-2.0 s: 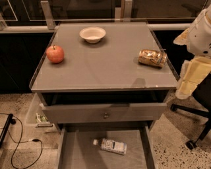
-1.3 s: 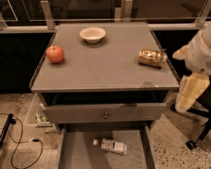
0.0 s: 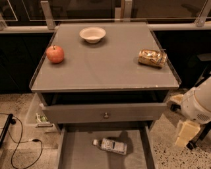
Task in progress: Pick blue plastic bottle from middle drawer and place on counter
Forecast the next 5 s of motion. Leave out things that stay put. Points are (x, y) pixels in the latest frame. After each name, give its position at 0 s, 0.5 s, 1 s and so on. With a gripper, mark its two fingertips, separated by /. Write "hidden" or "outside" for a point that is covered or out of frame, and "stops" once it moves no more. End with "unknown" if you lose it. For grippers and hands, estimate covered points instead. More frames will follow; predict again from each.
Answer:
robot gripper: (170, 99)/(176, 149) (161, 116)/(163, 161) (155, 122)/(154, 165) (147, 127)/(146, 166) (139, 131)/(139, 168) (132, 134)/(132, 168) (128, 135)/(128, 168) (123, 132)/(123, 166) (120, 132)/(119, 165) (118, 134)/(116, 162) (115, 139)/(113, 155)

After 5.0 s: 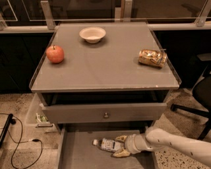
clear plastic bottle with blue label: (111, 146) (111, 146) (111, 145) (111, 146) (115, 145) (114, 146) (109, 146) (107, 136) (107, 136) (107, 124) (103, 114)
robot gripper: (115, 139)/(113, 155) (115, 139)/(113, 152) (115, 138)/(113, 151) (116, 139)/(115, 154) (120, 137)/(119, 154) (119, 137)/(118, 155) (116, 135)/(116, 156) (114, 124)/(116, 148) (115, 124)/(117, 148) (113, 113)/(116, 135) (109, 102)/(112, 123)

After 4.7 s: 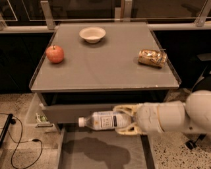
clear plastic bottle with blue label: (107, 120) (102, 110) (96, 100) (93, 91) (94, 86) (95, 76) (96, 66) (99, 59) (103, 58) (109, 58) (110, 59)
robot gripper: (113, 109)/(115, 131) (107, 98)/(111, 119) (102, 88)/(106, 108) (99, 78)/(103, 99) (101, 74)/(103, 95) (102, 65)/(105, 85) (104, 55)/(107, 76) (106, 49)/(108, 68) (111, 49)/(110, 67) (116, 51)/(113, 66) (118, 52)/(114, 66)

